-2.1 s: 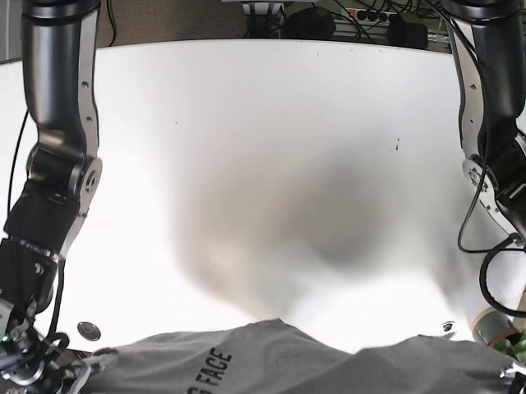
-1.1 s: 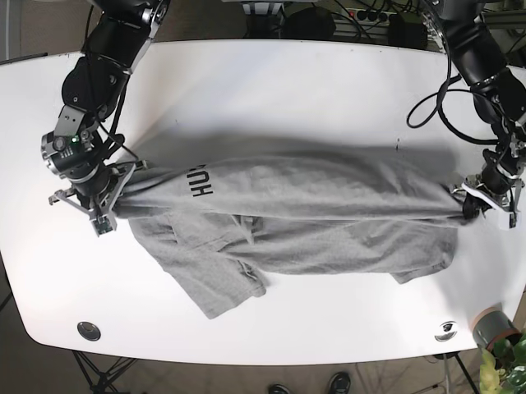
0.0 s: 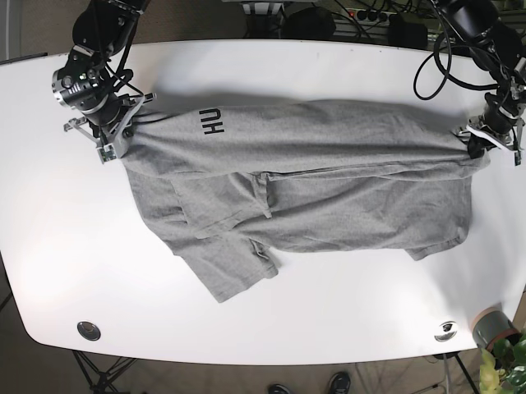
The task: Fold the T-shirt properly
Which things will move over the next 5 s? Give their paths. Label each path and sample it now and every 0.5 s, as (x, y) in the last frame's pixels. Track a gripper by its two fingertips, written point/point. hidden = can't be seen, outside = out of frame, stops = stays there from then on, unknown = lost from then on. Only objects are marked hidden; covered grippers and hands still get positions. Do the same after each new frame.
grey T-shirt: (288, 182) (284, 175) (283, 171) (283, 171) (283, 171) (283, 171) (283, 171) (283, 171) (283, 171) (283, 171) (290, 175)
robot's left gripper: (476, 160)/(475, 160) (472, 157)/(471, 157) (467, 151)/(462, 151) (483, 161)/(462, 161) (491, 179)/(469, 178) (480, 181)/(458, 179) (501, 195)/(480, 201) (496, 219)/(467, 229) (473, 219)/(445, 228) (445, 226)/(437, 228) (465, 244)/(465, 244)
robot's right gripper: (125, 133)/(123, 134) (120, 119)/(118, 120) (130, 114)/(110, 118) (127, 161)/(106, 164) (141, 203)/(122, 204) (150, 206)/(126, 205) (164, 205)/(157, 206) (163, 205)/(159, 205) (163, 206)/(159, 206) (163, 205)/(159, 206) (155, 225)/(152, 225)

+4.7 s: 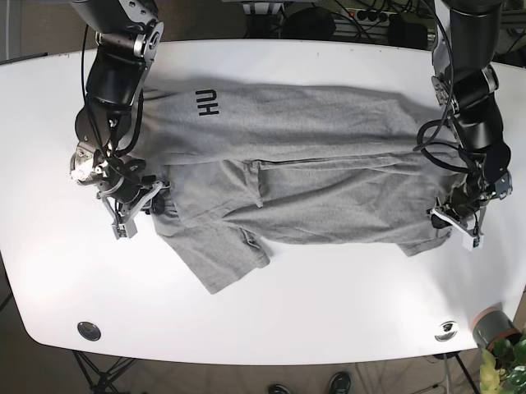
grey T-shirt: (283, 171) (295, 178) (299, 188) (308, 271) (294, 305) (272, 321) (271, 285) (274, 236) (275, 227) stops
robot's left gripper: (438, 228)/(438, 228) (469, 250)/(469, 250) (470, 263)/(470, 263) (497, 342)/(496, 342) outside (520, 378)/(520, 378) (497, 263)/(497, 263) (490, 187)/(490, 187) (438, 181)/(423, 179) (411, 161)/(392, 154) (397, 152)/(378, 143)
robot's right gripper: (160, 209)/(156, 209) (150, 228)/(147, 228) (145, 239)/(142, 240) (110, 342)/(106, 343) outside (64, 385)/(60, 386) (79, 258)/(76, 259) (109, 172)/(105, 172) (116, 156)/(112, 156) stops

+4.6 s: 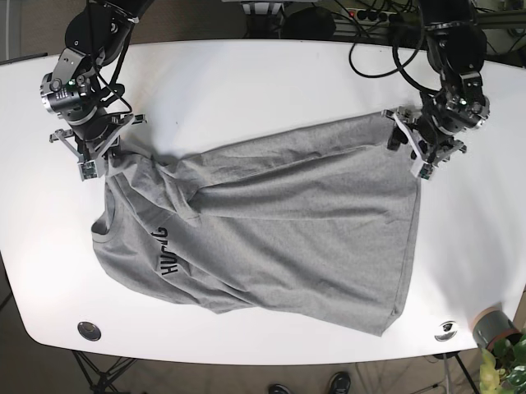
grey T-shirt: (275, 227) (275, 225) (276, 222) (290, 198) (297, 171) (297, 163) stops
robot's left gripper: (411, 158)/(391, 149) (396, 150)/(377, 141) (403, 125)/(402, 124) (426, 90)/(425, 90) (455, 71)/(454, 71) (478, 126)/(457, 119) (484, 169)/(461, 163) (480, 169)/(457, 163) (479, 171)/(457, 167) (494, 208)/(462, 214) (473, 215)/(445, 223)
robot's right gripper: (116, 156)/(112, 156) (116, 157)/(113, 157) (116, 157)/(113, 157) (117, 146)/(114, 147) (130, 99)/(127, 100) (126, 136)/(89, 135) (122, 196)/(88, 194) (132, 229)/(102, 224) (152, 224)/(133, 221) (151, 221)/(149, 220) (151, 221)/(149, 221)

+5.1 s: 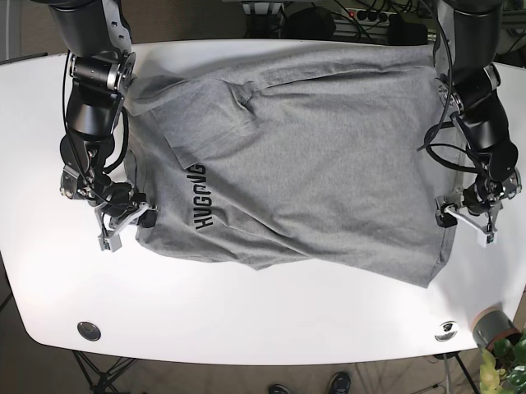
grey T-shirt: (297, 161) (296, 161) (295, 171) (293, 198) (292, 224) (299, 316) (275, 358) (266, 309) (275, 240) stops
robot's left gripper: (469, 217)/(441, 224) (443, 222)/(415, 226) (427, 224)/(426, 224) (432, 221)/(431, 221) (441, 271)/(440, 271) (481, 383)/(481, 383) outside (464, 320)/(463, 319) (442, 239)/(441, 239) (448, 225)/(448, 225) (449, 226)/(448, 226)
robot's right gripper: (151, 221)/(149, 221) (151, 221)/(149, 221) (151, 221)/(149, 221) (149, 222)/(147, 221) (130, 274)/(127, 274) (97, 392)/outside outside (74, 304)/(72, 304) (105, 223)/(103, 223) (138, 217)/(107, 218) (149, 206)/(121, 205)

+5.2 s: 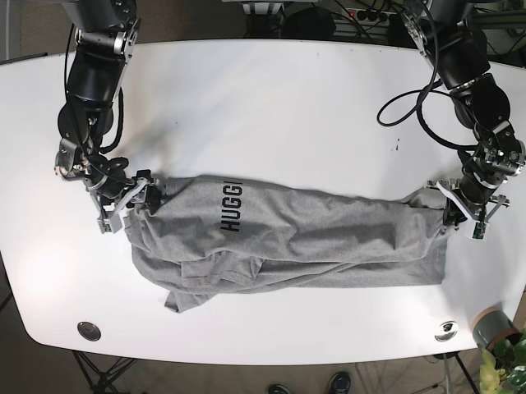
grey T-shirt: (275, 240) (275, 240) (273, 243) (283, 295) (292, 336) (284, 318) (270, 256) (271, 214) (277, 186) (283, 162) (286, 149)
robot's left gripper: (449, 226)/(448, 225) (449, 227)/(448, 227) (466, 266)/(465, 266) (480, 346)/(479, 346) outside (494, 353)/(493, 353) (471, 263)/(470, 263) (460, 195)/(459, 195) (474, 152)/(473, 152) (473, 121)/(472, 121) (499, 112)/(477, 109)
robot's right gripper: (155, 203)/(135, 203) (148, 214)/(146, 214) (125, 252)/(122, 252) (101, 332)/(98, 332) outside (74, 360)/(71, 361) (85, 238)/(82, 239) (106, 161)/(103, 161) (110, 115)/(107, 116) (117, 85)/(114, 86) (130, 74)/(107, 78)

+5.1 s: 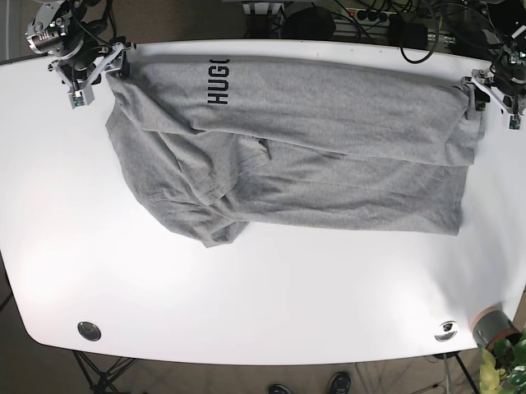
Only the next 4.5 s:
grey T-shirt: (286, 146) (286, 146) (286, 146) (284, 144) (290, 139) (296, 137) stops
robot's left gripper: (503, 115)/(481, 112) (481, 163)/(458, 158) (462, 132)/(446, 129) (471, 123)/(455, 120) (476, 116)/(460, 113) (499, 150)/(482, 149) (480, 170)/(451, 164) (488, 188)/(459, 183) (494, 200)/(467, 201) (492, 231)/(467, 236)
robot's right gripper: (125, 76)/(100, 80) (122, 113)/(97, 118) (154, 109)/(139, 111) (129, 106)/(115, 109) (133, 113)/(118, 118) (133, 147)/(110, 153) (146, 199)/(118, 204) (166, 213)/(139, 216) (184, 211)/(157, 214) (197, 208)/(170, 211)

